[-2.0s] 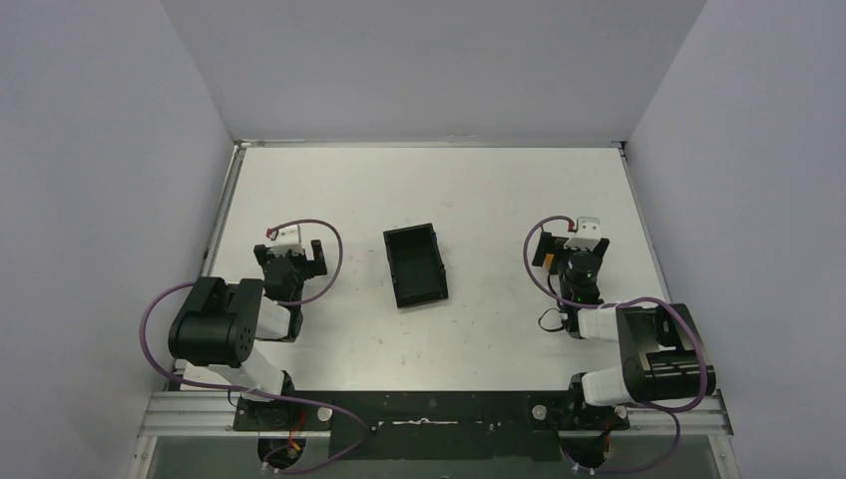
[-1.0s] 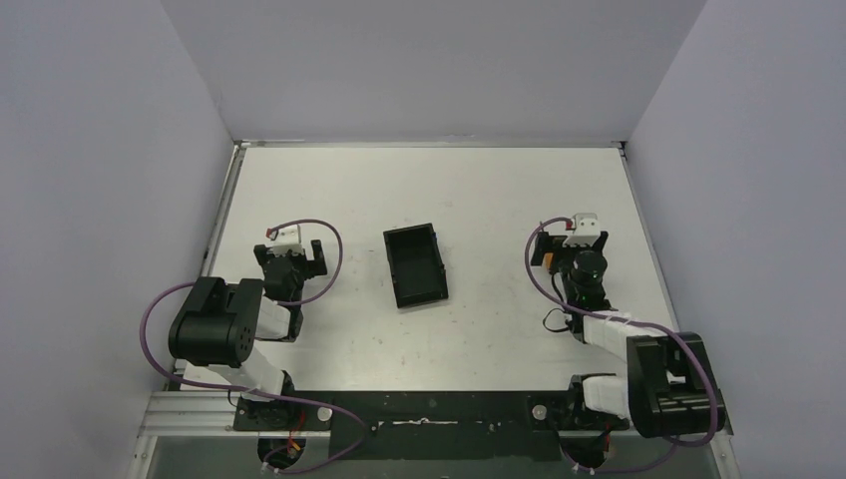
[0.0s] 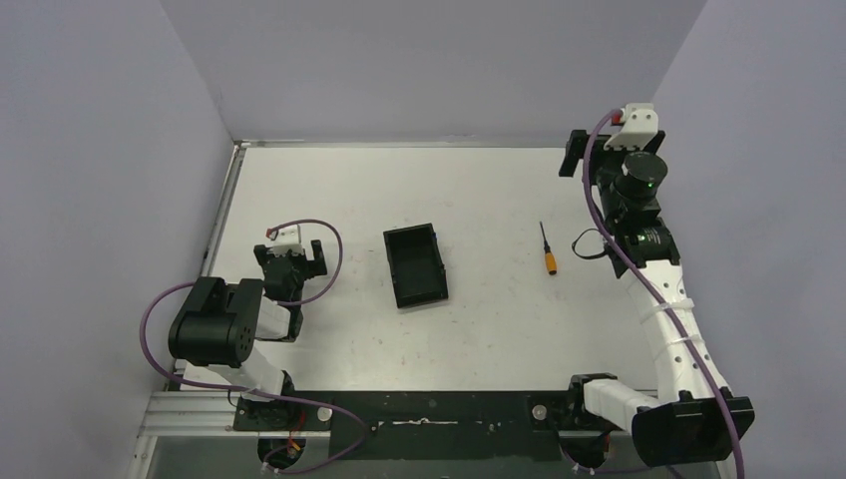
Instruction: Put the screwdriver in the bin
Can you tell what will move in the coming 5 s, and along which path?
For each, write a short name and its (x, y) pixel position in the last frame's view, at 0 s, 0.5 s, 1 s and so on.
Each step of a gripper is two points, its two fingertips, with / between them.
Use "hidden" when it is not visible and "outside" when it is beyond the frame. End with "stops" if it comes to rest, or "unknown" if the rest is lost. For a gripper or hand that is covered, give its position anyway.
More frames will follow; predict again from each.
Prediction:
orange-handled screwdriver: (547, 250) (547, 250) (547, 250) (547, 250) (547, 250) (548, 250) (550, 250) (562, 208) (575, 159) (521, 163) (426, 189)
right gripper: (564, 175)/(638, 176) (562, 166)/(632, 166) (554, 163)/(619, 163) (537, 200)/(591, 200) (535, 246)/(577, 248) (543, 251)/(564, 251) (548, 251)/(557, 251) (559, 210)/(567, 210) (571, 163)/(580, 163) (516, 169)/(527, 167) (423, 195)/(432, 191)

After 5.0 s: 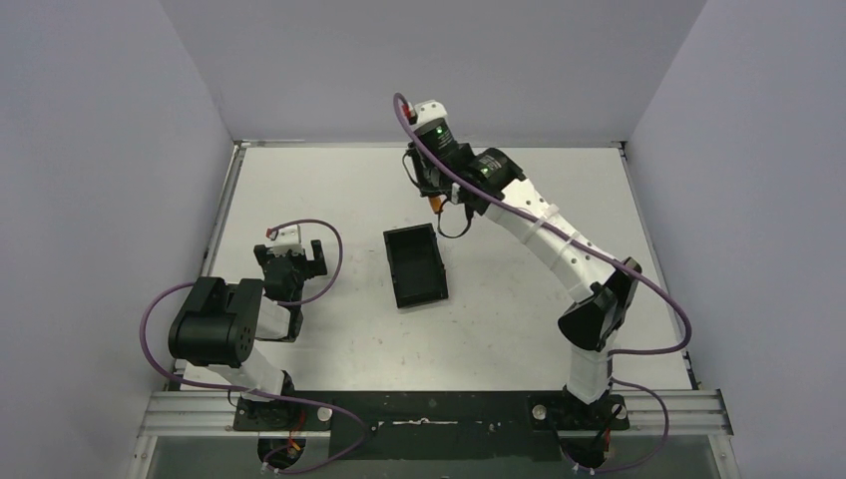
orange-handled screwdriver: (427, 187) (410, 219) (419, 257) (417, 267) stops
right gripper: (424, 193)/(434, 189) (407, 225)/(415, 219) (415, 259)/(423, 254) (413, 269)/(421, 263) (400, 272)/(429, 254) (391, 271)/(435, 241) (382, 257)/(437, 220) (379, 214)/(440, 185) (431, 181)/(496, 163) (525, 153)/(594, 153) (554, 156)/(621, 157)

